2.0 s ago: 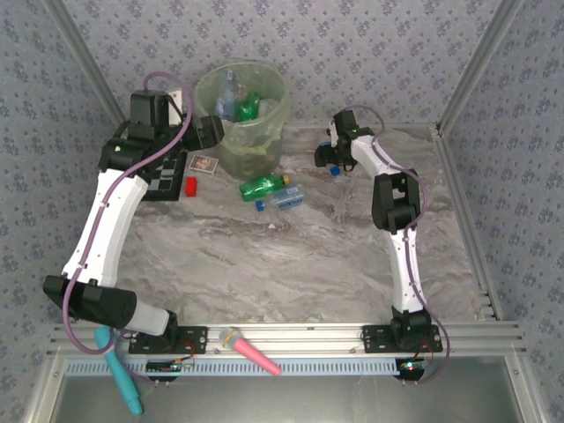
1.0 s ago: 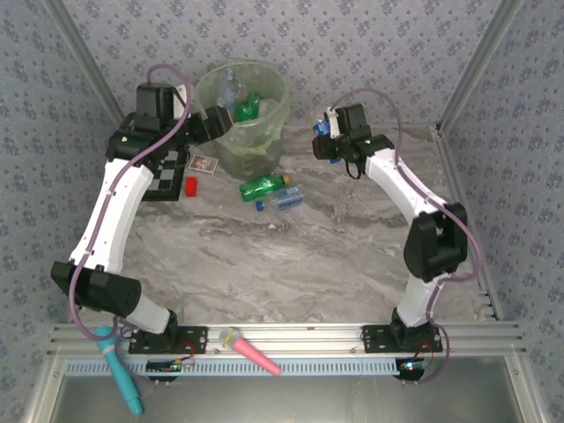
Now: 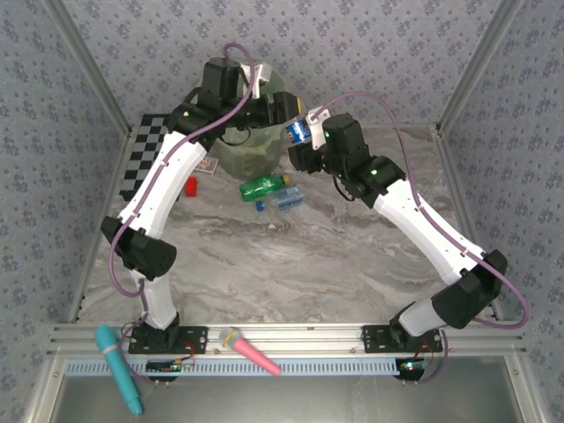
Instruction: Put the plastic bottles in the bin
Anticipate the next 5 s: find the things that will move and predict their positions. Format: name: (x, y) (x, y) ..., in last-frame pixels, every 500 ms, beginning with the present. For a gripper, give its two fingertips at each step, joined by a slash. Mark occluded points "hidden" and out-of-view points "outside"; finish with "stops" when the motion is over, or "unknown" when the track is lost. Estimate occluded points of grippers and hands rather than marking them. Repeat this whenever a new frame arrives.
Pepsi bottle: (300, 134) (298, 132) (295, 129) (247, 96) (232, 89) (243, 98) (247, 106) stops
robot's left gripper: (281, 114)/(299, 108) (286, 118)/(303, 113) (283, 111)/(298, 106) (224, 80)/(239, 72) (207, 71)/(226, 66) (218, 79)/(248, 72) (218, 76)/(248, 69) (220, 89)/(250, 82) (211, 129)/(241, 122) (191, 152)/(223, 145) (177, 162)/(211, 155)
robot's right gripper: (294, 148)/(314, 140) (292, 150)/(312, 141) (289, 150)/(323, 138) (309, 140)/(345, 132) (309, 143)/(344, 137) (308, 146)/(343, 141) (306, 149)/(341, 144) (305, 157)/(339, 152) (306, 181)/(331, 191) (291, 187)/(310, 204) (284, 186)/(299, 204)

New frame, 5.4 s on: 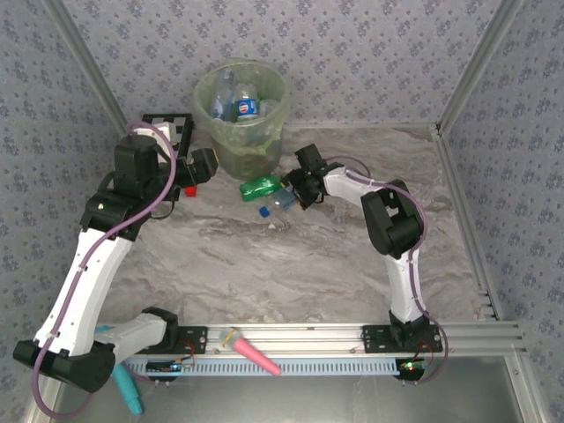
Pepsi bottle: (247, 107) (247, 107) (247, 107) (247, 108) (247, 108) (246, 107) (241, 107) (236, 106) stops
clear water bottle with blue cap: (283, 199) (295, 163) (307, 127) (307, 91) (285, 83) (270, 84) (264, 92) (259, 100) (259, 102) stops
robot's right gripper: (287, 186)/(298, 201) (298, 182)/(310, 194) (315, 121)/(332, 130) (306, 67)/(326, 71) (278, 66)/(297, 67) (261, 68)/(281, 66) (249, 81)/(282, 75) (251, 82)/(284, 75) (257, 94)/(290, 84) (272, 89)/(304, 81) (267, 87)/(299, 79)

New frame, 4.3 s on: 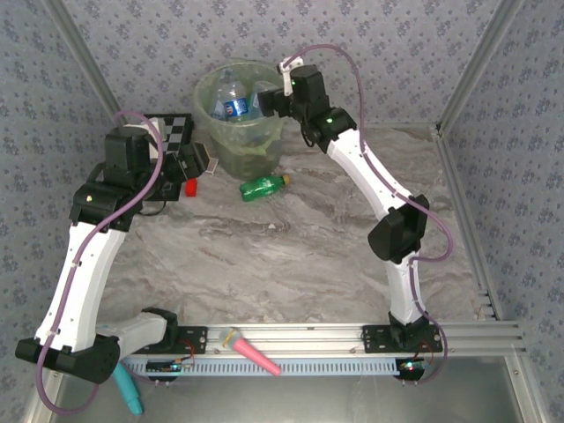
robot's left gripper: (165, 164)/(199, 153) (165, 164)/(199, 153) (177, 153)/(206, 143) (214, 100)/(221, 98) (243, 77)/(246, 76) (247, 88)/(252, 86) (238, 80)/(251, 77) (216, 114)/(247, 109) (183, 138)/(217, 132) (163, 156)/(198, 149) (162, 157)/(198, 150)
robot's right gripper: (267, 94)/(300, 85) (266, 85)/(297, 78) (272, 93)/(305, 85) (293, 100)/(330, 94) (315, 108)/(355, 105) (319, 116)/(358, 113) (318, 121)/(357, 119) (321, 149)/(350, 157) (297, 168)/(310, 180) (284, 175)/(293, 187) (280, 174)/(286, 183)

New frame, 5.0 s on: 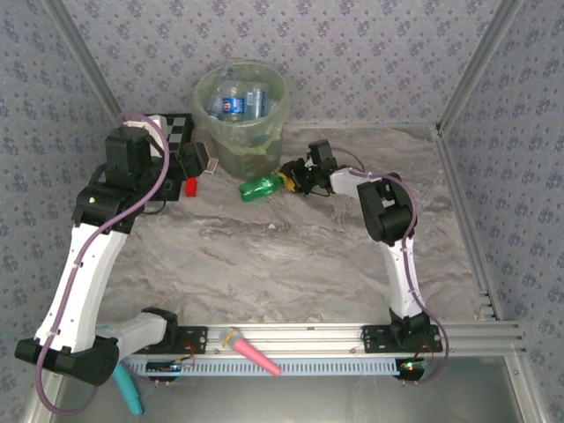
green bottle with yellow cap: (262, 187) (286, 165) (310, 144) (320, 93) (303, 69) (281, 69) (271, 79) (268, 85) (268, 85) (259, 87) (255, 88)
robot's left gripper: (162, 157)/(198, 150) (164, 157)/(200, 150) (161, 147)/(197, 138) (156, 147)/(192, 137) (152, 150)/(189, 140) (144, 155)/(182, 144) stops
robot's right gripper: (280, 174)/(286, 183) (292, 178)/(295, 184) (336, 135)/(339, 142) (356, 79)/(362, 86) (324, 53)/(333, 57) (298, 48)/(308, 51) (280, 69)/(292, 71) (276, 65)/(304, 71) (304, 61)/(317, 65) (285, 78)/(295, 80) (283, 85)/(298, 87)

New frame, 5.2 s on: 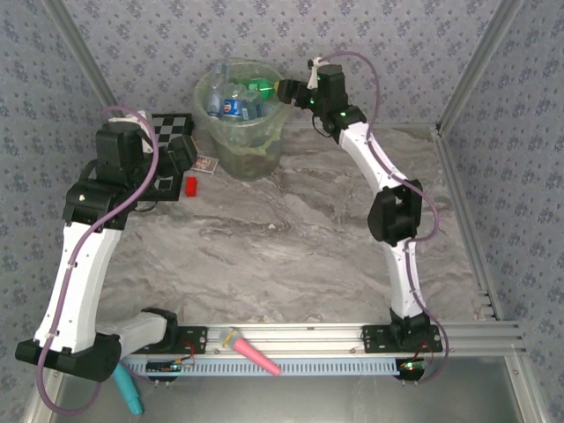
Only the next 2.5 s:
robot's left gripper: (148, 156)/(185, 145) (155, 174)/(189, 163) (149, 217)/(181, 207) (151, 212)/(182, 205) (156, 207)/(186, 202) (158, 205)/(188, 201)
robot's right gripper: (284, 85)/(307, 89) (318, 97)/(346, 103) (367, 181)/(397, 188) (389, 212)/(419, 218) (380, 207)/(410, 211) (379, 202)/(409, 205)

